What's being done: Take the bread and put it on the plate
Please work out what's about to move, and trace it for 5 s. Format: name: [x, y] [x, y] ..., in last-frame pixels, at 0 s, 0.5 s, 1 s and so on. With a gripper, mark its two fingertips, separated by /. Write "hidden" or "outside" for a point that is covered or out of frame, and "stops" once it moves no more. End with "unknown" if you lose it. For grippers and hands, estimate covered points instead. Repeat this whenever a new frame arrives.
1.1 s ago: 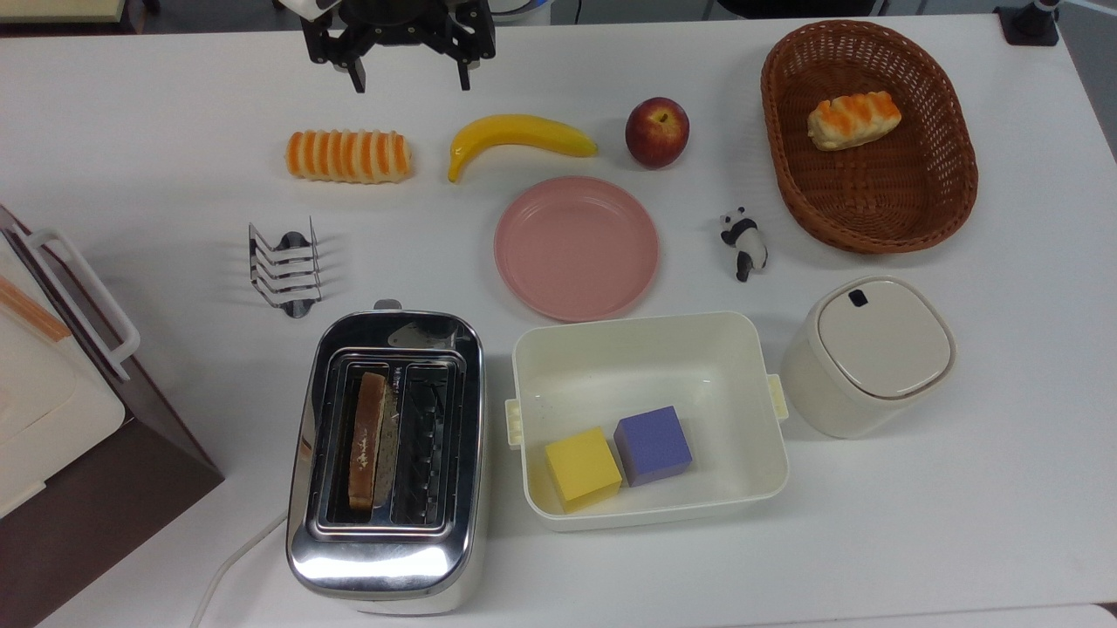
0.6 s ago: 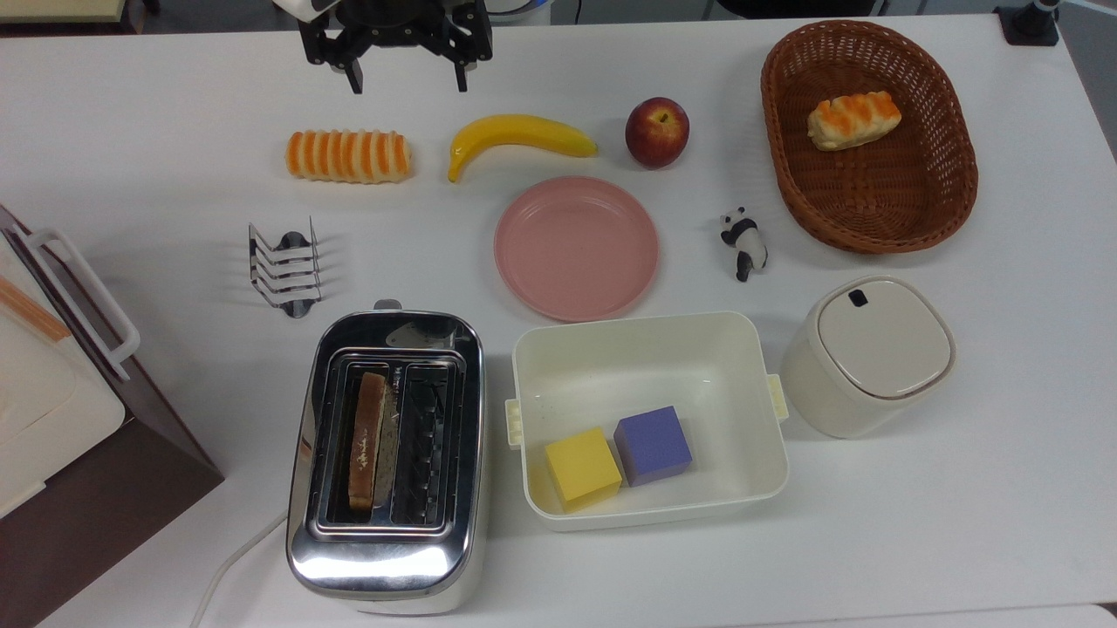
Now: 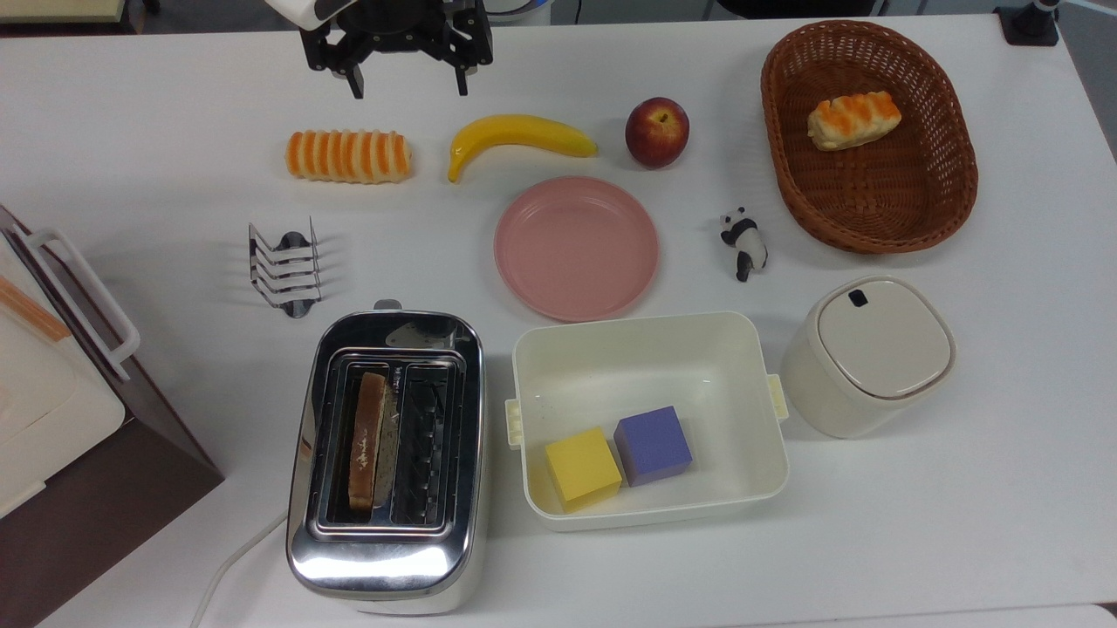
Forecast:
slice of brown bread: [375, 438] [375, 438] [375, 438] [375, 438] [373, 438] [354, 443] [392, 350] [470, 218] [550, 206] [588, 221] [596, 237]
gripper: [366, 92]/[460, 89] [355, 147]/[456, 144] [337, 274]/[441, 281] [312, 355]/[417, 366] [324, 393]/[404, 401] [353, 404]/[366, 406] [315, 317]/[327, 320] [455, 168]/[467, 168] [548, 180]/[557, 179] [582, 197]/[591, 196] [588, 211]/[611, 210]

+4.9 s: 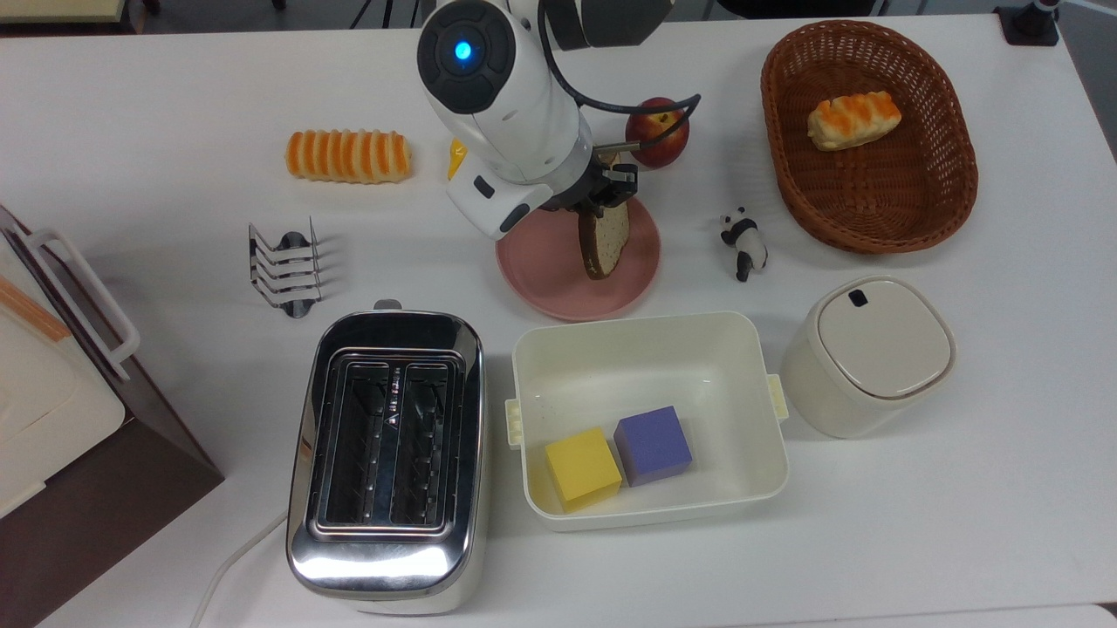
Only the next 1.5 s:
slice of brown bread: [602, 234] [578, 246] stops
gripper: [592, 211]/[603, 210] [543, 210]/[616, 206] [487, 183]/[575, 181] [405, 110]/[501, 115]

